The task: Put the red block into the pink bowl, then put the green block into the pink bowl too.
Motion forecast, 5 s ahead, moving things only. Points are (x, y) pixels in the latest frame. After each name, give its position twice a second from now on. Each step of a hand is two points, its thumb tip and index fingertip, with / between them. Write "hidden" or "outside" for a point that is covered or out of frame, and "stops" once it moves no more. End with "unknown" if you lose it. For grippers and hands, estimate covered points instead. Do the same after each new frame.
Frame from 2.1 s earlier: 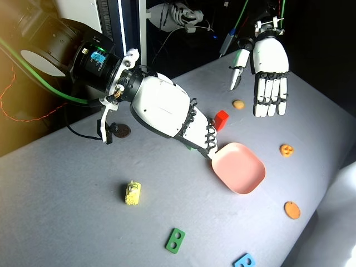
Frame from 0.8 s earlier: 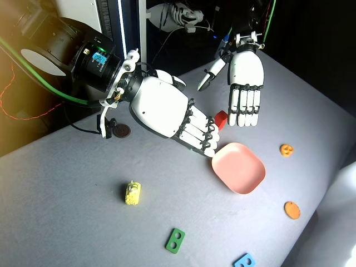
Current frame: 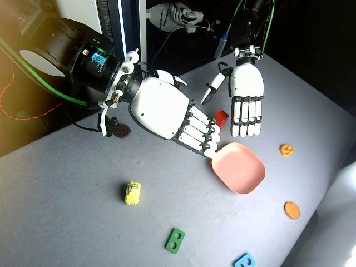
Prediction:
left robot hand: (187, 86)/(217, 127) (186, 88)/(219, 127) (185, 89)/(218, 128) (185, 91)/(218, 128) (184, 92)/(218, 128) (184, 91)/(218, 128) (185, 90)/(219, 127) (185, 90)/(219, 127) (185, 90)/(218, 127) (184, 92)/(217, 127) (183, 95)/(216, 126)
right robot hand: (202, 103)/(235, 135) (210, 107)/(235, 137) (212, 108)/(236, 137) (213, 109)/(237, 138) (214, 110)/(238, 138) (214, 111)/(238, 138) (213, 110)/(235, 137) stops

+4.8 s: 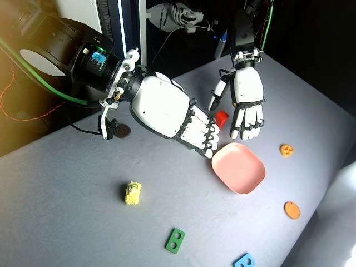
red block: (220, 121) (220, 121) (220, 121) (220, 121) (221, 121) (223, 122) (224, 122) (232, 125) (240, 132) (248, 140) (252, 146)
right robot hand: (210, 110)/(233, 137) (211, 111)/(233, 138) (213, 113)/(233, 138) (214, 114)/(233, 138) (215, 115)/(233, 137) (218, 116)/(229, 133) (219, 117)/(227, 130) (227, 119)/(236, 132) (235, 126)/(245, 140) (242, 134)/(252, 147) (246, 140)/(257, 154)

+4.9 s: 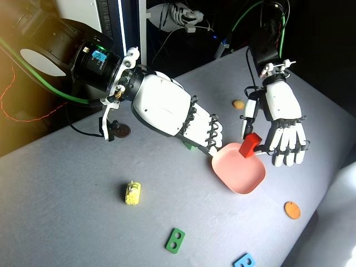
red block: (250, 145) (259, 151) (260, 154) (262, 156) (254, 162) (245, 170) stops
left robot hand: (184, 96)/(219, 126) (185, 95)/(219, 128) (184, 95)/(218, 128) (184, 96)/(218, 129) (184, 96)/(217, 129) (184, 96)/(217, 129) (192, 100)/(224, 137) (198, 102)/(230, 143) (200, 98)/(236, 145) (199, 106)/(241, 150) (195, 122)/(241, 157)
right robot hand: (244, 139)/(255, 153) (251, 145)/(264, 159) (253, 147)/(265, 161) (255, 149)/(267, 163) (255, 147)/(274, 165) (254, 144)/(282, 167) (252, 126)/(282, 151) (246, 105)/(272, 132) (234, 84)/(251, 114) (225, 73)/(235, 103) (228, 76)/(235, 103)

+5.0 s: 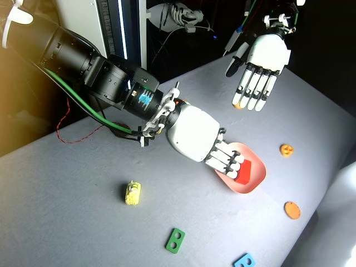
left robot hand: (195, 122)/(241, 157) (187, 126)/(230, 159) (189, 130)/(230, 158) (192, 130)/(234, 156) (191, 131)/(232, 156) (189, 134)/(227, 158) (190, 134)/(225, 156) (191, 135)/(213, 153) (192, 135)/(204, 149) (204, 132)/(213, 145) (221, 137)/(230, 150)

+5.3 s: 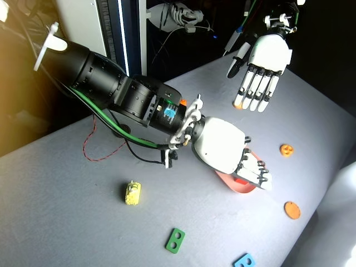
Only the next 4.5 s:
left robot hand: (227, 147)/(236, 160) (242, 154)/(252, 168) (244, 151)/(254, 164) (243, 153)/(253, 166) (246, 154)/(256, 167) (248, 155)/(258, 167) (249, 154)/(259, 167) (249, 154)/(259, 167) (249, 154)/(259, 167) (250, 153)/(267, 167)

